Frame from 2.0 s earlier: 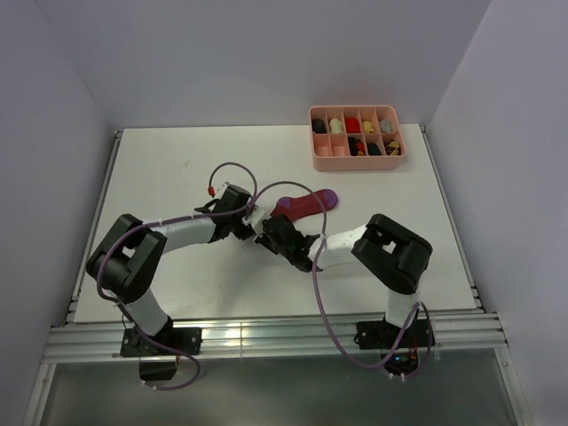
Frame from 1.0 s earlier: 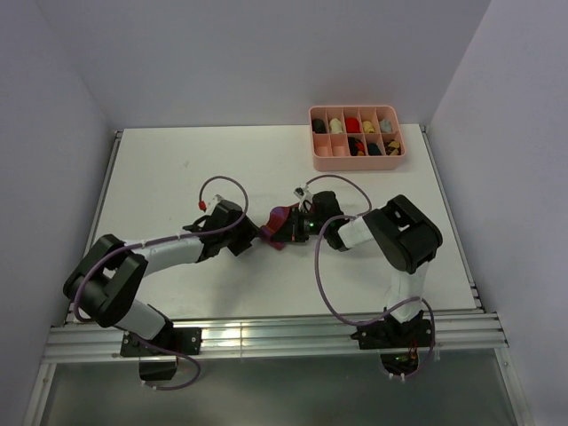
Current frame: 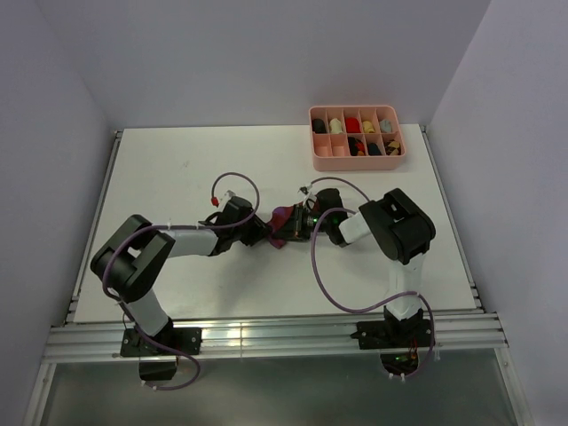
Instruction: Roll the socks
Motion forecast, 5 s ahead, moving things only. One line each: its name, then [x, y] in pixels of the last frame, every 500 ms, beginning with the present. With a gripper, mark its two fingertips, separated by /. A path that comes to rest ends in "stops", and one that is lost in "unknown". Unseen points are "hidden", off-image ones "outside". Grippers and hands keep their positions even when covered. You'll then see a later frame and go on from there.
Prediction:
maroon and purple socks: [288, 220] [289, 217] [287, 216] [281, 216] [278, 214] [279, 213] [279, 213] [279, 214] [280, 213] [279, 218] [277, 219]
robot's left gripper: [266, 234]/[271, 229] [271, 229]/[274, 225] [254, 232]/[257, 228] [246, 234]/[250, 231] [246, 234]/[250, 231] [247, 234]/[250, 231] [247, 234]/[251, 231] [249, 235]/[252, 232] [248, 235]/[252, 232] [235, 240]/[248, 227] [236, 241]/[249, 227]
robot's right gripper: [274, 237]/[275, 237] [285, 217]/[295, 218] [282, 208]/[293, 209] [271, 219]/[284, 212] [255, 242]/[266, 228] [253, 247]/[263, 233] [252, 246]/[261, 233] [249, 242]/[259, 230] [254, 237]/[254, 236] [257, 233]/[257, 233] [262, 230]/[263, 230]

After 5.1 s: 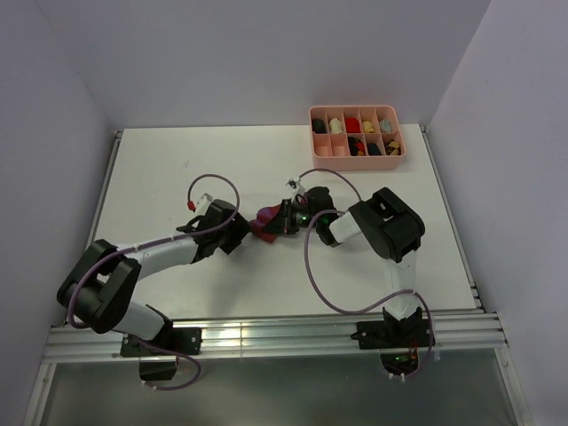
maroon and purple socks: [276, 218] [277, 218] [278, 218] [284, 216] [286, 214] [286, 214] [276, 216] [265, 218] [261, 218] [265, 216] [270, 213]
robot's left gripper: [240, 240]/[253, 226] [249, 236]/[261, 223] [258, 229]/[263, 224] [259, 228]/[264, 223] [260, 230]/[265, 225] [260, 230]/[264, 225] [246, 238]/[257, 226] [235, 246]/[247, 230] [238, 244]/[249, 228] [246, 233]/[249, 227] [249, 231]/[252, 227]
robot's right gripper: [263, 229]/[263, 229] [265, 229]/[265, 229] [266, 228]/[268, 228] [272, 218]/[283, 213] [263, 238]/[275, 226] [264, 237]/[274, 226] [262, 233]/[262, 233] [253, 232]/[254, 230] [254, 233]/[255, 233] [255, 233]/[257, 232] [263, 234]/[273, 225]

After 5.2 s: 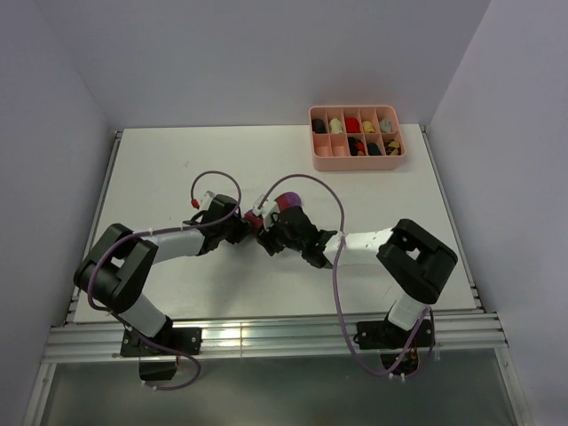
maroon and purple socks: [272, 211] [273, 210] [267, 212] [260, 215] [258, 215] [261, 215] [264, 214] stops
robot's left gripper: [250, 230]/[253, 227] [250, 231]/[253, 228] [245, 234]/[252, 226] [230, 241]/[241, 226] [232, 240]/[243, 225] [237, 235]/[247, 220] [245, 228]/[251, 218] stops
robot's right gripper: [258, 239]/[268, 227] [255, 241]/[264, 226] [259, 230]/[259, 230] [254, 228]/[255, 227] [255, 229]/[256, 229] [256, 229]/[257, 229] [256, 228]/[257, 229] [263, 226]/[272, 223] [254, 223]/[264, 213] [251, 230]/[261, 219] [255, 224]/[259, 220]

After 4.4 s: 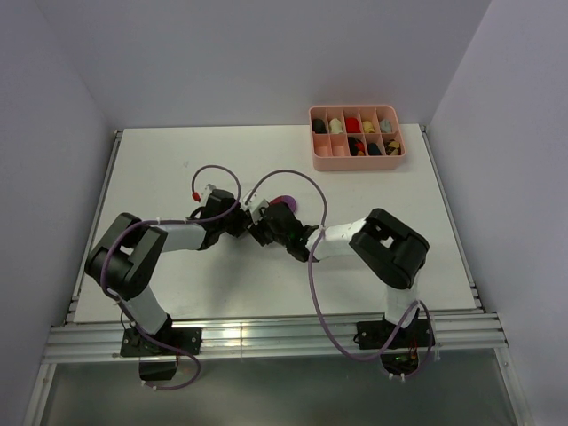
robot's left gripper: [250, 225]/[256, 216] [248, 226]/[255, 217] [238, 234]/[251, 218] [233, 238]/[247, 221] [240, 233]/[254, 217] [247, 224]/[259, 211] [258, 219]/[264, 212] [258, 218]/[265, 213] [259, 219]/[265, 214] [259, 219]/[265, 214] [254, 222]/[263, 214]
robot's right gripper: [252, 230]/[261, 219] [254, 226]/[261, 219] [256, 223]/[256, 223] [261, 220]/[261, 220] [263, 219]/[263, 219] [264, 219]/[264, 219] [268, 217]/[275, 217] [266, 226]/[279, 217] [260, 229]/[272, 216] [261, 229]/[270, 217] [264, 222]/[264, 222]

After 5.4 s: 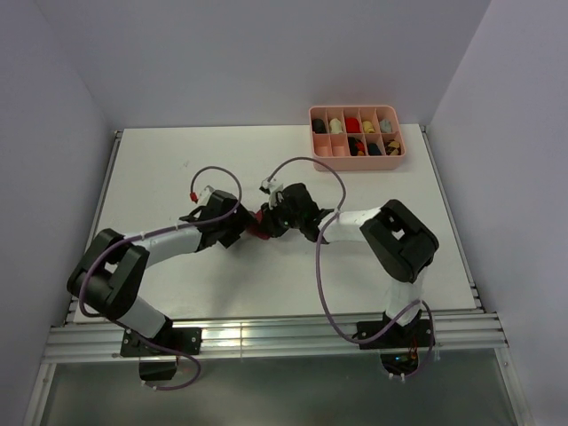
robot's left gripper: [238, 235]/[254, 219] [233, 237]/[248, 221] [243, 232]/[255, 217] [254, 225]/[263, 215] [256, 224]/[264, 215] [256, 224]/[265, 215] [253, 226]/[264, 214] [240, 235]/[254, 219] [241, 232]/[254, 217] [239, 226]/[251, 211] [240, 219]/[251, 205]
robot's right gripper: [260, 228]/[261, 227] [262, 226]/[264, 225] [263, 225]/[265, 225] [268, 222]/[277, 221] [263, 233]/[276, 221] [265, 235]/[276, 221] [268, 226]/[268, 226] stops

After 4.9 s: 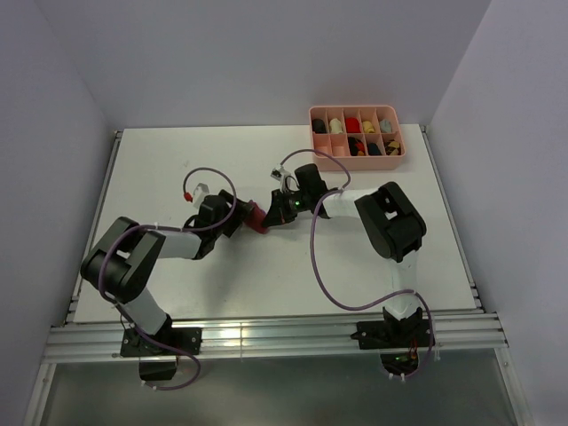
robot's left gripper: [240, 220]/[251, 205] [244, 217]/[253, 206] [240, 221]/[254, 206] [244, 218]/[256, 206] [251, 214]/[255, 209] [252, 216]/[258, 212] [252, 218]/[258, 214] [253, 219]/[259, 215] [254, 219]/[259, 215] [251, 219]/[258, 214] [185, 185]/[202, 165]
robot's right gripper: [263, 226]/[263, 226] [263, 226]/[263, 226] [264, 227]/[265, 227] [265, 227]/[265, 227] [267, 224]/[272, 224] [264, 218]/[280, 204] [254, 230]/[269, 212] [258, 238]/[272, 222] [256, 233]/[268, 219] [262, 229]/[265, 225] [275, 228]/[280, 224]

